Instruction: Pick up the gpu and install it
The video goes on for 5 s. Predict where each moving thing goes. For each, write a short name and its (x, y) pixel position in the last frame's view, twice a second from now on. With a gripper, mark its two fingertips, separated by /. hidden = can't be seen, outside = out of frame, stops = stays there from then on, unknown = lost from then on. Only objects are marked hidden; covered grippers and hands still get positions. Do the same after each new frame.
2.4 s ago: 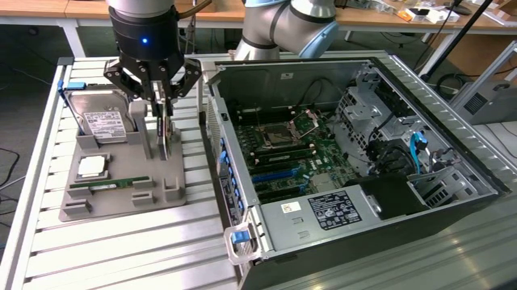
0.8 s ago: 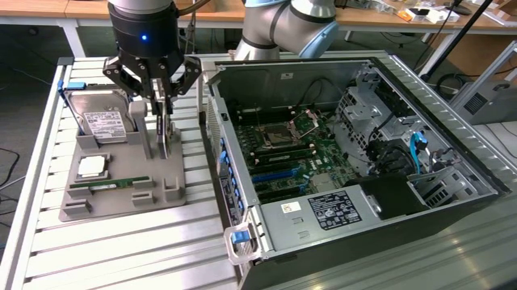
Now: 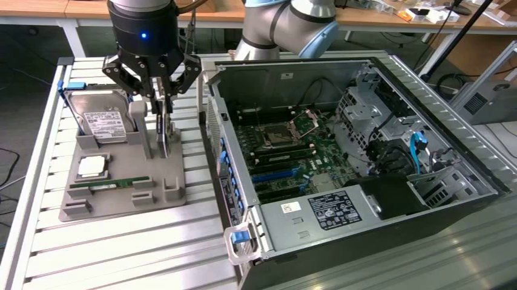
graphics card with metal bracket: (162, 120) (162, 119) (162, 119) (162, 118) (162, 118) (162, 116) (162, 114) (162, 111) stops
gripper: (168, 107)/(157, 108) (168, 107)/(157, 107) (168, 106)/(157, 107) (168, 106)/(157, 106) (168, 105)/(157, 106) (168, 105)/(157, 105) (168, 103)/(157, 104) (167, 100)/(156, 101) stops

